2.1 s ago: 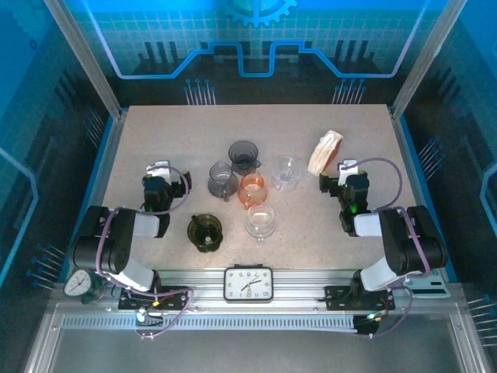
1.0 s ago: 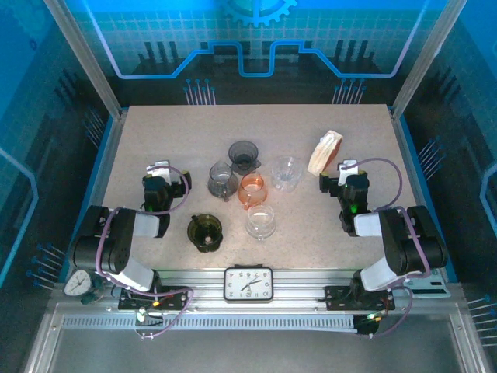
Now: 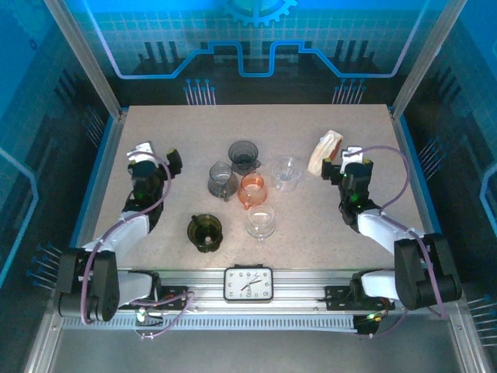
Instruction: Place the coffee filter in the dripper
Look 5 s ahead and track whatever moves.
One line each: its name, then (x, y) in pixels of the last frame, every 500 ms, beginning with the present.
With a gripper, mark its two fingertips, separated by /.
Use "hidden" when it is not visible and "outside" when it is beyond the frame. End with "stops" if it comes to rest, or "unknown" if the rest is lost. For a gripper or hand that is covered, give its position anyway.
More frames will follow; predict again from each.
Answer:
clear coffee dripper: (287, 173) (287, 173) (287, 173) (287, 173) (287, 173) (287, 173) (287, 173) (287, 173) (291, 172) (287, 174) (274, 190)
robot's left gripper: (143, 160)/(170, 152) (146, 168)/(161, 148) (167, 176)/(183, 161) (175, 201)/(192, 189) (178, 208)/(194, 197) (179, 207)/(196, 195) (179, 202)/(196, 190) stops
robot's right gripper: (331, 159)/(360, 160) (321, 163)/(346, 170) (296, 170)/(320, 172) (257, 205)/(275, 199) (245, 221)/(260, 212) (269, 188)/(291, 184) (291, 169)/(308, 170) (297, 171)/(301, 172) (305, 169)/(306, 169) (293, 173)/(294, 173) (266, 204)/(267, 204)

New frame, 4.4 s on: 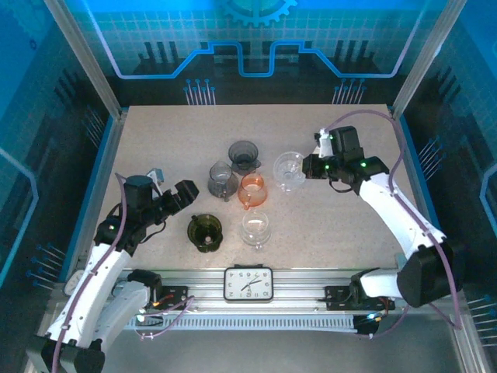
clear coffee dripper: (290, 171) (277, 187) (263, 203) (256, 214) stops
robot's right gripper: (303, 166)/(304, 166) (268, 202)/(269, 202) (266, 206)/(267, 205) (259, 206)/(272, 202) (268, 181)/(295, 172) (318, 140)/(347, 144) (324, 149)/(338, 153) (326, 141)/(336, 145) (355, 144)/(361, 149) (345, 163)/(347, 165) (342, 161)/(343, 162)

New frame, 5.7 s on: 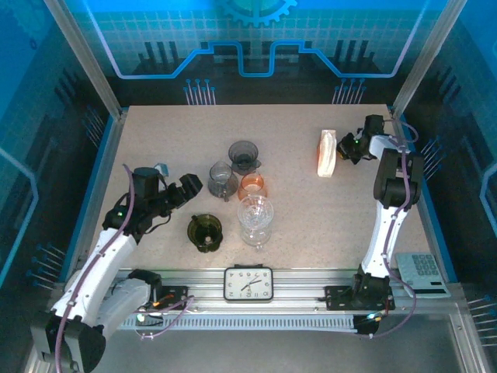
white paper coffee filter: hidden hidden hidden hidden hidden hidden hidden hidden (323, 157) (313, 164) (303, 172)
robot's left gripper: (180, 198)/(199, 183) (180, 198)/(199, 183) (180, 197)/(199, 183) (180, 202)/(199, 189) (180, 202)/(199, 188) (179, 202)/(198, 188) (179, 202)/(198, 188) (179, 202)/(198, 188) (179, 202)/(198, 188) (182, 203)/(200, 189) (192, 203)/(209, 192)
robot's right gripper: (334, 151)/(335, 152) (340, 146)/(345, 153) (325, 123)/(336, 129) (316, 135)/(323, 137) (317, 141)/(324, 142) (318, 143)/(324, 143) (322, 143)/(322, 143) (322, 142)/(323, 142) (322, 141)/(323, 141) (319, 136)/(319, 136) (305, 160)/(305, 160)

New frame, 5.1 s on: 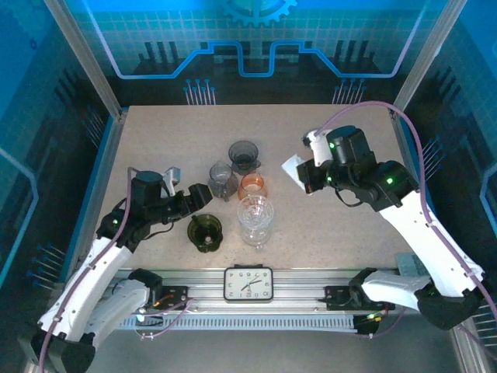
white paper coffee filter: (301, 173) (283, 191) (265, 209) (257, 214) (255, 214) (254, 213) stops
robot's left gripper: (194, 204)/(212, 194) (195, 205)/(214, 195) (195, 203)/(214, 194) (194, 203)/(214, 194) (194, 203)/(214, 194) (200, 202)/(217, 194) (230, 208)/(243, 207) (234, 205)/(243, 205) (234, 205)/(244, 205) (233, 207)/(243, 207) (232, 215)/(241, 216)
robot's right gripper: (299, 169)/(300, 169) (277, 199)/(277, 199) (256, 206)/(257, 206) (252, 212)/(252, 211) (249, 220)/(249, 219) (246, 219)/(256, 208) (270, 206)/(283, 199) (269, 206)/(278, 201) (271, 206)/(273, 205) stops

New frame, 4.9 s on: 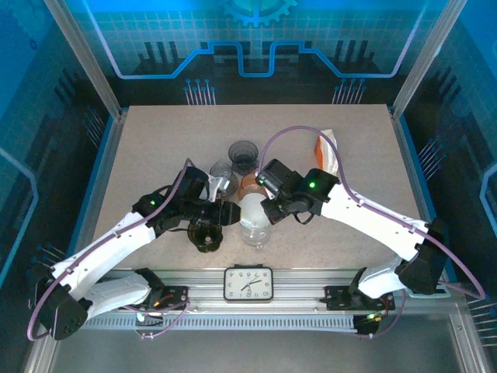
robot's right gripper: (272, 208)/(272, 208) (266, 211)/(281, 202) (257, 211)/(273, 201) (257, 216)/(273, 206) (258, 219)/(273, 209) (258, 218)/(273, 208) (257, 213)/(274, 202) (253, 215)/(271, 204) (255, 218)/(272, 207) (255, 218)/(272, 207) (257, 207)/(276, 197)

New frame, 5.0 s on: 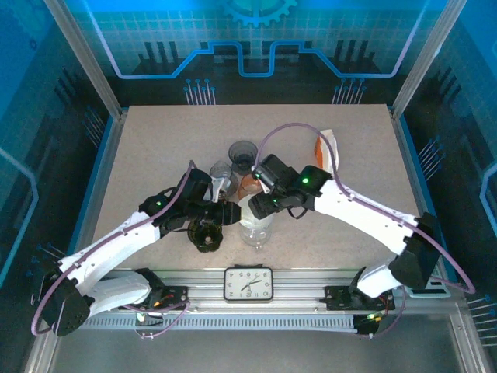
clear glass carafe: (256, 228) (256, 228) (256, 228) (256, 228) (256, 228) (256, 228) (256, 228) (256, 228) (255, 228) (250, 225) (246, 222)
clear coffee dripper: (256, 214) (256, 214) (256, 214) (256, 214) (256, 214) (256, 214) (256, 214) (256, 214) (255, 213) (250, 209) (246, 206)
white paper coffee filter: (255, 211) (255, 211) (255, 211) (255, 211) (255, 211) (255, 211) (255, 211) (255, 211) (254, 210) (249, 206) (245, 203)
gray glass carafe: (223, 181) (223, 181) (223, 181) (223, 181) (223, 181) (223, 181) (223, 182) (221, 186) (216, 191) (208, 192) (199, 193)
robot's left gripper: (235, 216)/(242, 216) (235, 216)/(242, 216) (232, 216)/(243, 215) (225, 209)/(238, 208) (208, 185)/(217, 181) (205, 168)/(216, 163) (208, 175)/(214, 173) (208, 178)/(209, 178) (203, 187)/(204, 187) (192, 187)/(193, 186) (184, 190)/(185, 190)
robot's right gripper: (257, 208)/(276, 197) (268, 214)/(285, 206) (267, 203)/(287, 194) (275, 194)/(296, 186) (288, 201)/(308, 195) (302, 208)/(322, 203) (307, 219)/(327, 216) (295, 231)/(313, 229) (279, 237)/(292, 235) (268, 238)/(278, 237) (259, 234)/(268, 233)

